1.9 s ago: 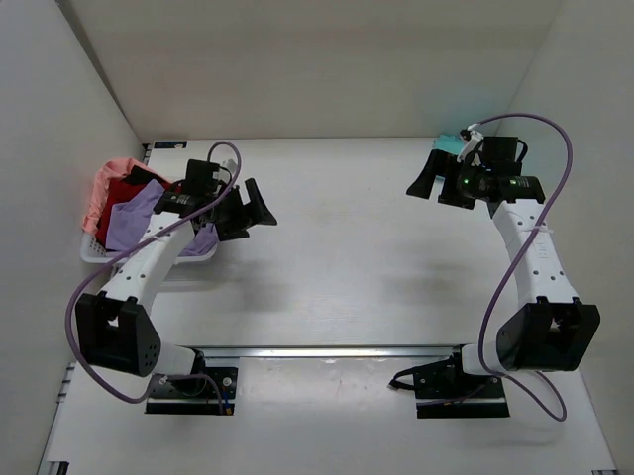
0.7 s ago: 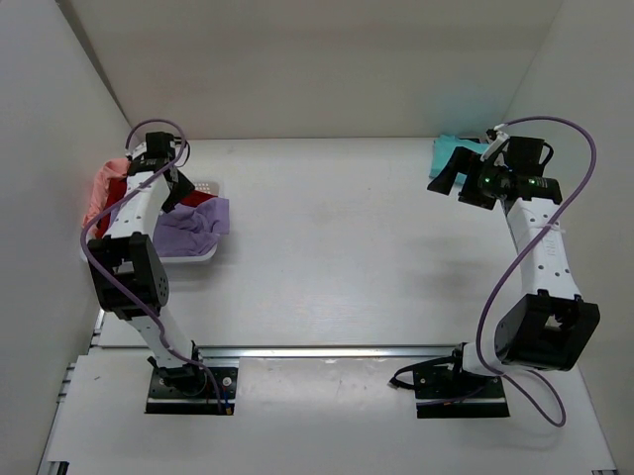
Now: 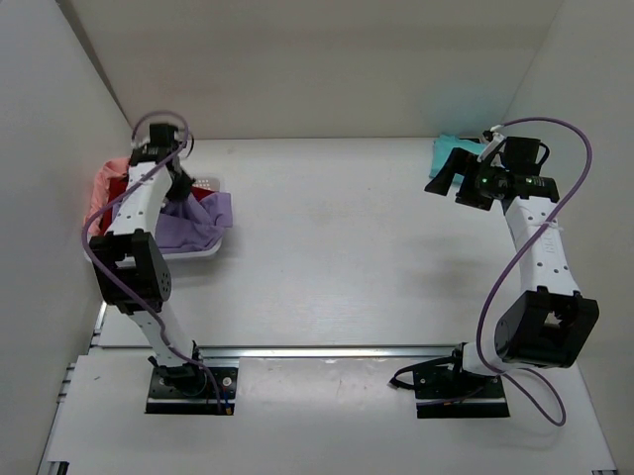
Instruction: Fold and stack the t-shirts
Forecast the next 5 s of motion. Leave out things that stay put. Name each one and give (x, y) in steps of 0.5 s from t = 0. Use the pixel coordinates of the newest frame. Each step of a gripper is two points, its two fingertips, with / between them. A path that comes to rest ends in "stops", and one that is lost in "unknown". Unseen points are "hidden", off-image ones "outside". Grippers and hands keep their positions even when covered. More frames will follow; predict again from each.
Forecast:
purple t-shirt: (171, 221) (269, 164) (301, 197) (296, 198) (295, 197) (325, 173) (385, 157) (409, 146) (396, 135) (416, 119) (374, 245)
robot's left gripper: (186, 195)/(186, 195) (260, 76)/(260, 76) (349, 125)/(349, 125) (346, 115)/(346, 115) (343, 118)/(343, 118) (341, 88)/(341, 88) (355, 92)/(355, 92) (303, 48)/(303, 48) (310, 47)/(310, 47) (301, 51)/(301, 51) (257, 130)/(261, 107)
robot's right gripper: (425, 188)/(455, 199) (420, 191)/(450, 201) (419, 201)/(449, 211) (361, 236)/(385, 229) (337, 225)/(363, 214) (432, 165)/(435, 165) (550, 80)/(554, 80) (526, 50)/(530, 50) (504, 24)/(507, 24) (487, 68)/(491, 67) (308, 264)/(315, 257)

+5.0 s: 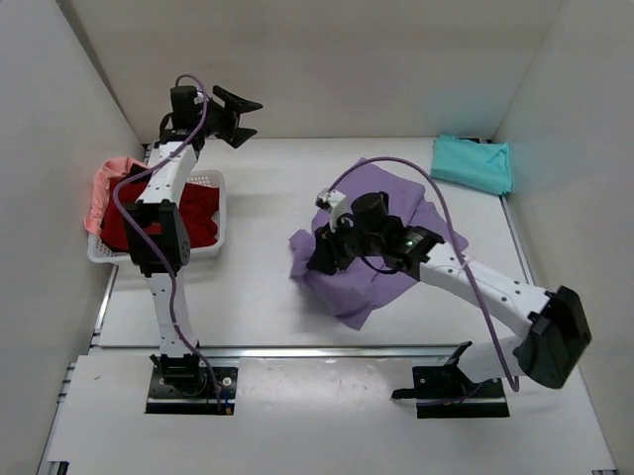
purple t-shirt: (374, 244) (363, 249) (357, 252) (357, 252) (357, 252) (358, 250) (359, 225) (359, 221) (353, 211) (349, 161) (354, 130)
robot's left gripper: (257, 130)/(261, 107) (282, 220)/(292, 207) (271, 277)/(278, 272) (286, 293)/(293, 281) (292, 297)/(298, 289) (295, 286)/(295, 286) (279, 165)/(279, 165) (280, 211)/(280, 211) (274, 205)/(274, 205) (254, 43)/(254, 43) (208, 50)/(208, 50)
robot's right gripper: (308, 264)/(315, 257) (381, 208)/(400, 207) (426, 240)/(446, 245) (426, 245)/(447, 251) (429, 244)/(454, 251) (443, 241)/(452, 244) (463, 194)/(470, 197) (423, 251)/(445, 259) (436, 266)/(438, 267) (464, 91)/(466, 92) (507, 124)/(510, 125)

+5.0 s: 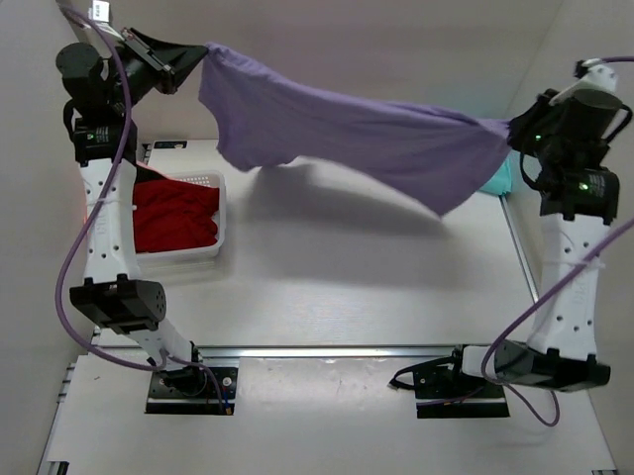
purple t-shirt: (355, 132) (351, 181) (353, 108) (357, 200) (355, 207) (355, 207) (355, 207) (356, 208) (360, 211) (363, 217) (364, 218)
robot's left gripper: (205, 47)/(205, 47) (230, 44)/(230, 44) (214, 46)/(214, 46) (255, 258)/(262, 238) (275, 225)/(282, 217) (262, 242)/(267, 239) (264, 256)/(270, 253) (268, 252)/(268, 252) (262, 224)/(262, 224) (257, 242)/(263, 239) (256, 267)/(263, 264)
robot's right gripper: (515, 120)/(518, 121) (500, 84)/(502, 85) (504, 96)/(507, 97) (441, 262)/(442, 263) (436, 268)/(438, 269) (442, 268)/(444, 269) (444, 267)/(446, 268) (449, 267)/(451, 268) (471, 268)/(473, 269) (475, 284)/(477, 285) (470, 291)/(473, 292)

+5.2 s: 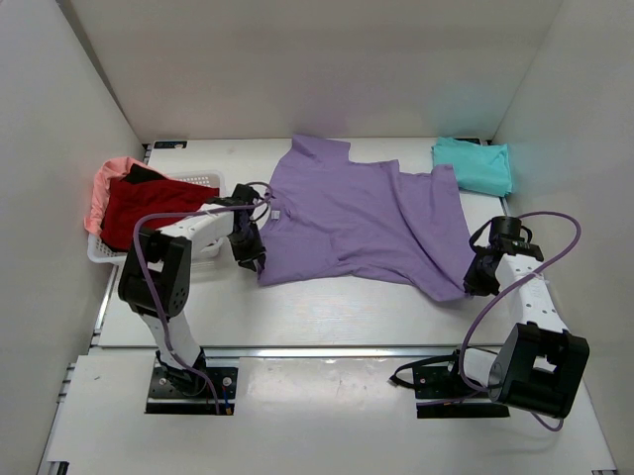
robot's left gripper: (257, 269)/(263, 267) (263, 269)/(263, 269) (260, 268)/(267, 265) (263, 263)/(270, 260) (262, 253)/(270, 250) (259, 256)/(267, 253) (263, 256)/(270, 254) (272, 256)/(272, 256) (258, 249)/(258, 249) (246, 253)/(246, 253) (258, 234)/(258, 234)
robot's right gripper: (469, 291)/(471, 292) (468, 291)/(470, 293) (466, 291)/(468, 292) (465, 290)/(468, 291) (464, 291)/(466, 292) (463, 291)/(466, 292) (462, 290)/(465, 291) (462, 290)/(465, 291) (472, 295)/(474, 296) (475, 304)/(476, 306) (463, 310)/(465, 311)

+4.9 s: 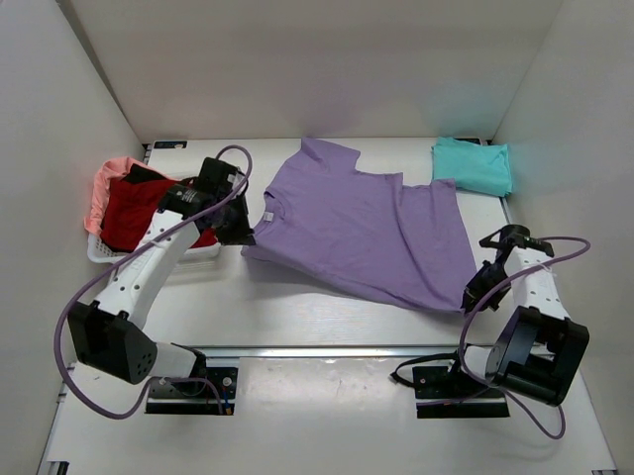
purple t-shirt: (368, 228) (356, 215) (357, 211) (376, 229) (377, 230) (377, 230) (377, 230) (377, 230) (377, 224) (343, 189) (341, 172)
robot's left gripper: (254, 241)/(254, 241) (249, 214)/(249, 214) (209, 97)/(209, 97) (287, 193)/(293, 192) (321, 245)/(328, 242) (321, 258)/(332, 254) (323, 269)/(333, 266) (332, 268)/(341, 264) (341, 235)/(341, 235) (244, 107)/(244, 107) (158, 49)/(158, 49)
robot's right gripper: (464, 310)/(466, 311) (470, 273)/(471, 274) (489, 199)/(491, 200) (461, 225)/(463, 226) (447, 233)/(448, 234) (444, 234)/(446, 235) (442, 234)/(444, 235) (439, 236)/(441, 237) (440, 235)/(442, 236) (475, 175)/(477, 176) (551, 139)/(554, 140)

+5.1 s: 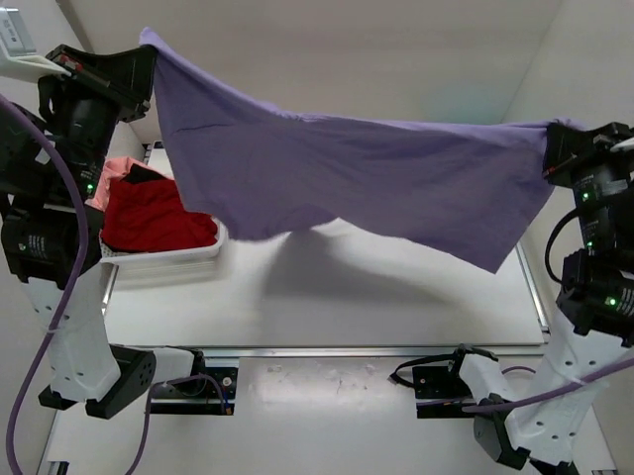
purple t-shirt: (342, 169) (340, 200) (343, 109) (320, 170) (343, 231) (346, 234) (344, 222) stops
robot's left gripper: (153, 41)/(153, 41) (249, 78)/(249, 78) (197, 31)/(197, 31) (234, 181)/(234, 181) (244, 261)/(244, 261) (241, 257)/(241, 257) (247, 213)/(247, 213) (245, 205)/(245, 205) (239, 196)/(239, 196) (243, 182)/(246, 180) (269, 255)/(269, 255)
robot's right gripper: (552, 120)/(555, 121) (457, 139)/(458, 140) (503, 76)/(505, 77) (445, 198)/(446, 199) (446, 273)/(448, 274) (452, 296)/(454, 297) (444, 270)/(446, 271) (443, 247)/(444, 248) (446, 240)/(450, 242) (452, 231)/(454, 232) (438, 256)/(440, 257)

